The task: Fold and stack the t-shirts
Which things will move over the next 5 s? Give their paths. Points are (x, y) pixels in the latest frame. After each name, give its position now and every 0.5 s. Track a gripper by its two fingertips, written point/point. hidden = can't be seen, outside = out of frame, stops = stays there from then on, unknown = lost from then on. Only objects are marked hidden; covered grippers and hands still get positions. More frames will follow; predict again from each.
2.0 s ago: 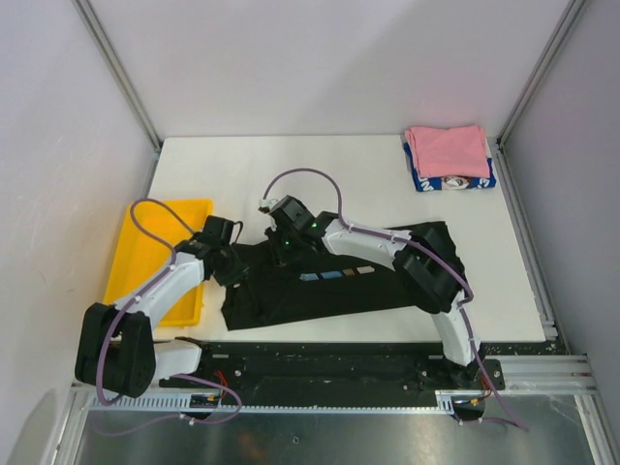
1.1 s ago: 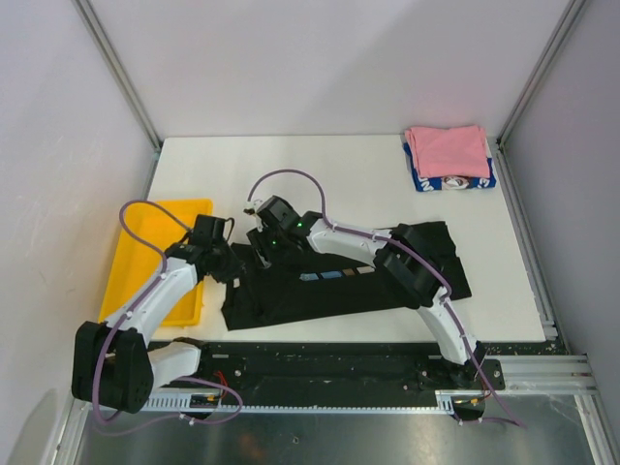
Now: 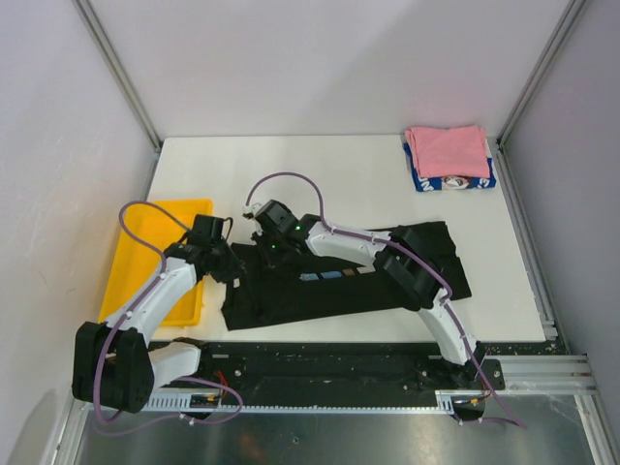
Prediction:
robot's left gripper: (240, 274)/(244, 271) (248, 282)/(252, 279) (258, 295)/(264, 292) (259, 310)/(265, 307) (262, 306)/(262, 306) (261, 304)/(261, 304) (258, 301)/(258, 301) (260, 299)/(260, 299) (264, 280)/(266, 280) (270, 301)/(270, 301) (267, 302)/(267, 302)
robot's right gripper: (267, 265)/(267, 265) (277, 261)/(277, 261) (295, 270)/(295, 270) (295, 269)/(295, 269) (306, 273)/(306, 273) (313, 281)/(313, 281) (319, 288)/(319, 288) (321, 286)/(322, 286) (320, 272)/(325, 272) (297, 282)/(299, 282) (309, 296)/(311, 296)

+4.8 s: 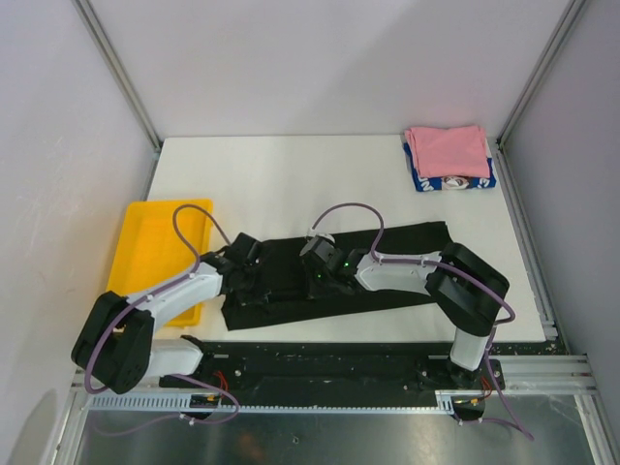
black t-shirt: (344, 276) (344, 276) (344, 276) (344, 276) (346, 268) (351, 247) (347, 224) (343, 218) stops
robot's left gripper: (268, 301)/(268, 301) (268, 289)/(269, 288) (273, 297)/(273, 297) (267, 304)/(267, 303) (265, 292)/(267, 291) (273, 241)/(274, 240) (278, 189)/(285, 186) (271, 181)/(287, 173) (262, 171)/(280, 161) (260, 171)/(277, 162) (259, 185)/(276, 176)
robot's right gripper: (308, 295)/(309, 295) (308, 293)/(310, 293) (307, 272)/(309, 272) (321, 264)/(323, 264) (330, 259)/(332, 259) (355, 246)/(357, 246) (373, 245)/(375, 245) (383, 278)/(388, 279) (384, 291)/(389, 291) (384, 295)/(390, 295) (388, 299)/(389, 299)

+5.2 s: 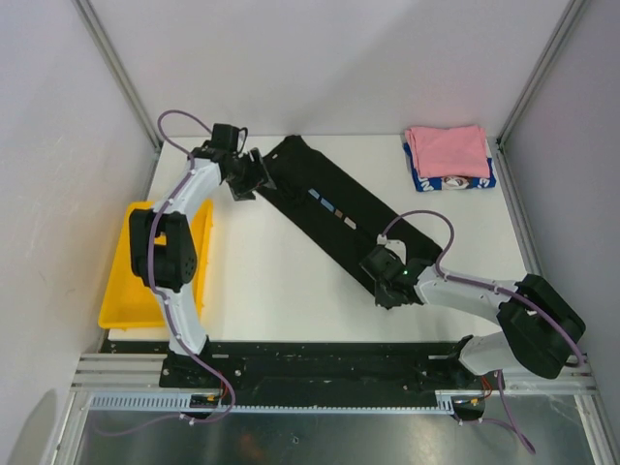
black t-shirt: (342, 217) (316, 234) (308, 241) stops
robot's left gripper: (257, 197)/(275, 187) (249, 226)/(267, 216) (244, 247)/(261, 238) (301, 285)/(312, 283) (325, 314)/(329, 313) (321, 327)/(322, 327) (321, 327)/(322, 327) (325, 322)/(327, 322) (318, 310)/(321, 310) (266, 327)/(272, 324) (255, 333)/(265, 329)
robot's right gripper: (383, 302)/(383, 302) (314, 325)/(314, 325) (269, 330)/(280, 328) (353, 303)/(363, 306) (355, 284)/(362, 288) (338, 298)/(345, 302) (356, 322)/(363, 326) (358, 312)/(366, 316) (340, 307)/(346, 310) (333, 323)/(338, 325) (333, 324)/(338, 326)

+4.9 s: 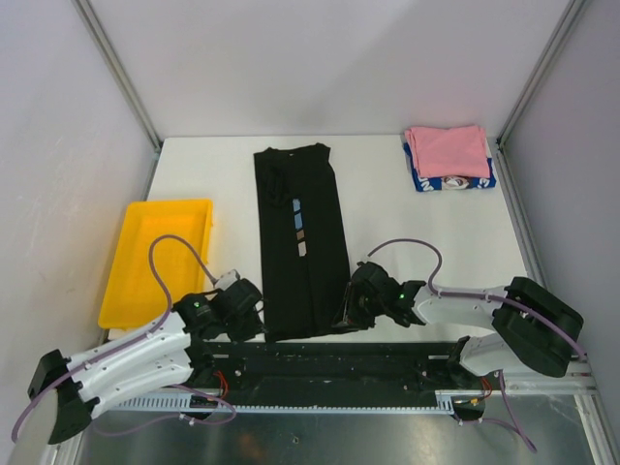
black t-shirt: (305, 243) (305, 243) (305, 243) (305, 243) (305, 243) (305, 243) (305, 243) (305, 239) (304, 235) (304, 228) (303, 218)
robot's left gripper: (255, 333)/(264, 329) (262, 338)/(271, 333) (269, 337)/(273, 335) (271, 335)/(271, 335) (271, 335)/(271, 335) (271, 335)/(271, 335) (271, 335)/(271, 335) (272, 335)/(272, 335) (274, 331)/(274, 331) (272, 274)/(272, 274) (274, 231)/(274, 231)
robot's right gripper: (333, 325)/(338, 326) (334, 323)/(339, 325) (333, 321)/(338, 322) (340, 306)/(350, 310) (355, 319)/(367, 323) (352, 321)/(364, 325) (348, 324)/(358, 328) (352, 329)/(352, 329) (354, 330)/(354, 330) (340, 265)/(340, 265) (332, 231)/(332, 231)

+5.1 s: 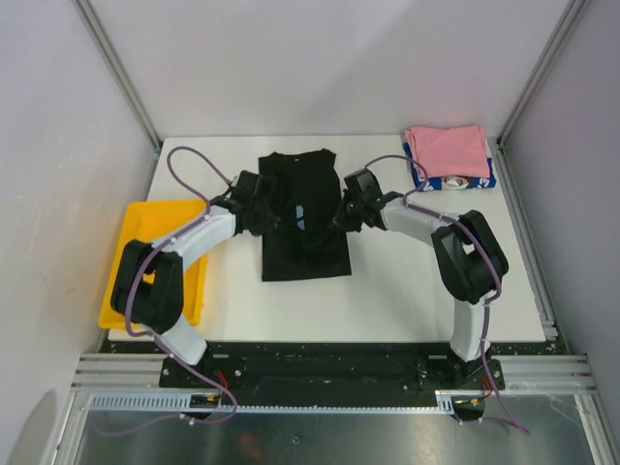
black t-shirt: (303, 217) (303, 209) (303, 205) stops
robot's left gripper: (274, 226)/(274, 226) (272, 215)/(272, 215) (268, 211)/(268, 211) (260, 207)/(270, 200) (271, 203)/(271, 203) (279, 219)/(279, 219) (270, 206)/(270, 206) stops
robot's right gripper: (332, 226)/(332, 226) (333, 207)/(333, 207) (335, 199)/(335, 199) (334, 189)/(342, 194) (329, 194)/(329, 194) (313, 208)/(313, 208) (310, 204)/(310, 204) (308, 204)/(308, 204) (317, 202)/(317, 202) (322, 199)/(322, 199) (332, 196)/(332, 196)

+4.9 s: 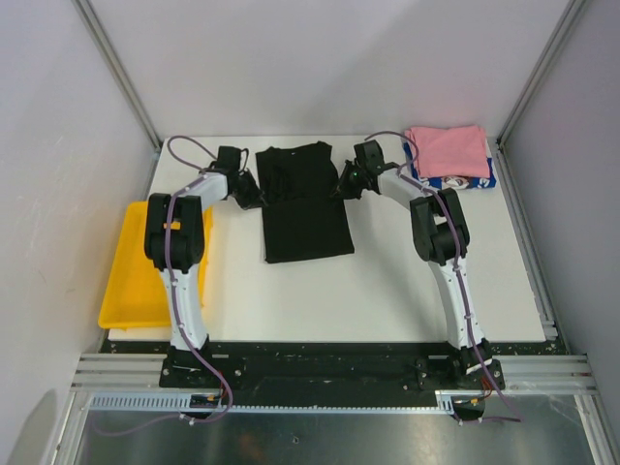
robot's left gripper: (266, 204)/(266, 204) (262, 209)/(266, 206) (275, 252)/(275, 252) (273, 262)/(273, 262) (272, 254)/(272, 254) (266, 260)/(266, 260) (263, 265)/(267, 262) (265, 271)/(270, 268) (261, 270)/(266, 266) (261, 268)/(266, 264) (262, 263)/(267, 259)
robot's right gripper: (332, 196)/(332, 196) (339, 187)/(339, 187) (340, 238)/(340, 238) (347, 251)/(347, 251) (354, 245)/(359, 247) (350, 250)/(357, 253) (352, 252)/(352, 252) (348, 255)/(348, 255) stops

